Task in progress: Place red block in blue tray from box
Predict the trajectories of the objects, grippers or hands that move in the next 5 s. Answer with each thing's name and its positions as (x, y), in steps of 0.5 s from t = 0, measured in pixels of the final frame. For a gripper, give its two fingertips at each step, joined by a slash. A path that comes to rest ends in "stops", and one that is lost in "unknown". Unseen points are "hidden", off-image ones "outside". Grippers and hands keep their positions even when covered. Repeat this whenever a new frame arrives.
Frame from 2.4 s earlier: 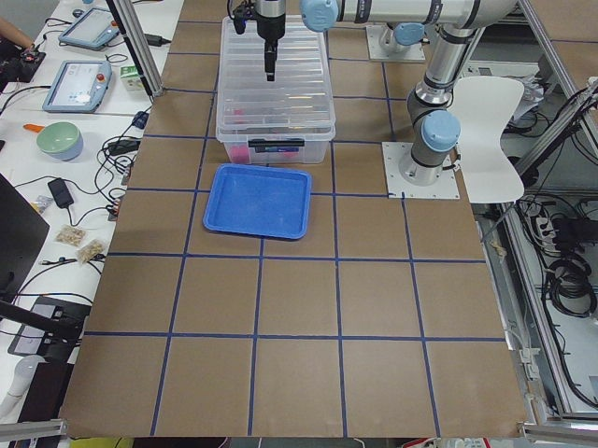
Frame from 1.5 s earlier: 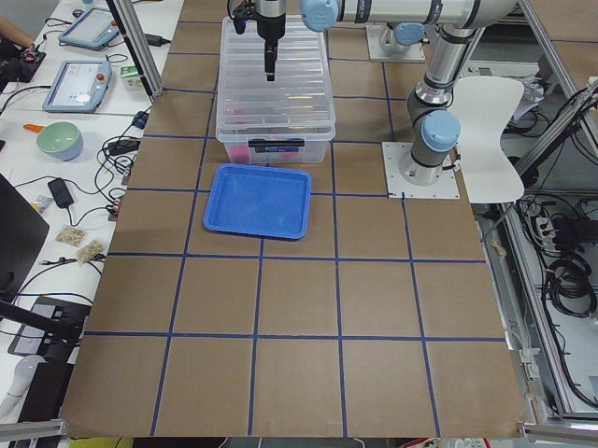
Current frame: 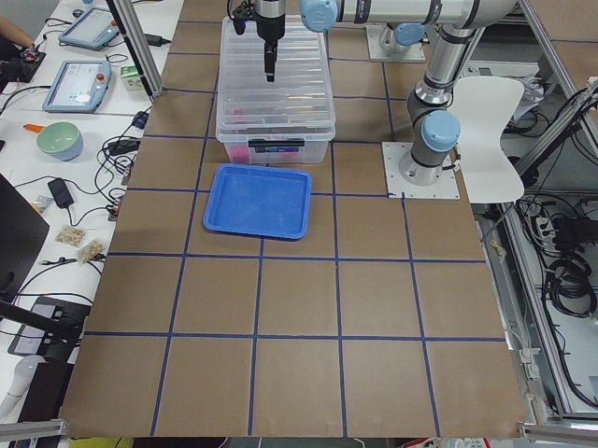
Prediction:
clear plastic box lid: (275, 70) (275, 70) (275, 70) (275, 67) (275, 62) (275, 57) (275, 52) (275, 46) (275, 41) stops
robot's right gripper: (274, 8)/outside (271, 16)/(275, 4) (270, 20)/(273, 8) (270, 21)/(273, 8) (269, 18)/(272, 5) (268, 13)/outside (269, 9)/outside (269, 3)/outside outside stops

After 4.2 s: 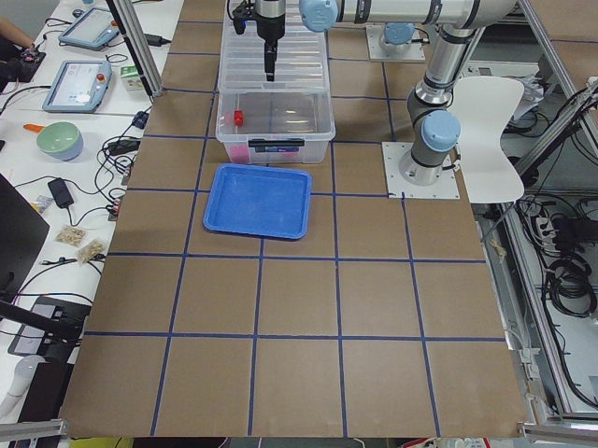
robot's left gripper: (271, 81)/(273, 63) (271, 81)/(273, 63) (273, 83)/(276, 65) (284, 98)/(287, 79) (280, 114)/(284, 95) (284, 128)/(288, 110) (282, 134)/(287, 115) (280, 138)/(284, 120) (277, 143)/(282, 125) (277, 145)/(280, 130) (276, 141)/(277, 135)

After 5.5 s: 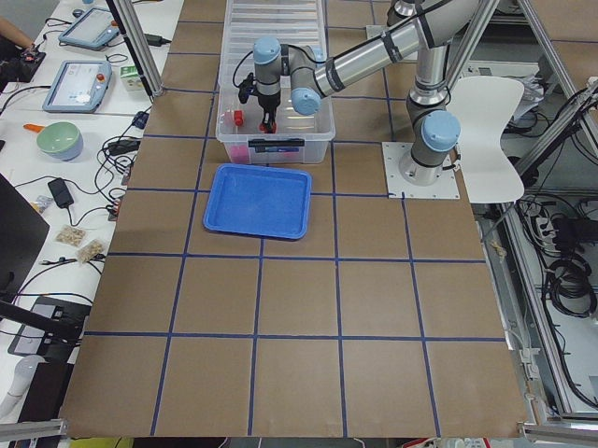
red block: (268, 127) (263, 112) (258, 126) (257, 154) (262, 176) (266, 198) stops
robot's left gripper: (271, 131)/(273, 124) (269, 111)/(270, 104) (262, 127)/(262, 119) (257, 167)/(258, 158) (265, 195)/(266, 186) (267, 201)/(268, 192) (257, 186)/(261, 163) (253, 134)/(258, 111) (264, 83)/(270, 63) (267, 73)/(272, 55) (268, 76)/(270, 57)

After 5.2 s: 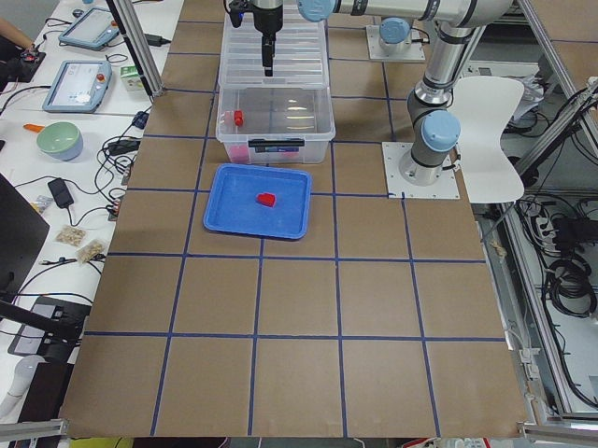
clear plastic box lid: (275, 35) (275, 37) (275, 42) (275, 51) (275, 59) (275, 63) (275, 67) stops
robot's right gripper: outside outside outside (274, 2)/outside (273, 10)/outside (273, 13)/(277, 1) (273, 15)/(277, 2) (271, 14)/(275, 2) outside outside outside

